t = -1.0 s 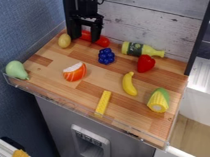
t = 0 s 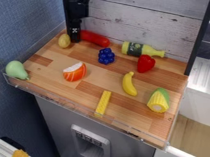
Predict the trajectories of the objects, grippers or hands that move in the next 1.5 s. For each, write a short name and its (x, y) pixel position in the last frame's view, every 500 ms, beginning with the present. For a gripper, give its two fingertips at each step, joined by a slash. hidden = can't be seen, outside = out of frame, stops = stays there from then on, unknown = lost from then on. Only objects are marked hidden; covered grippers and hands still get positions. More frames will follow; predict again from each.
black robot gripper: (76, 33)/(75, 42) (76, 40)/(75, 49) (75, 41)/(79, 49) (75, 41)/(79, 49)

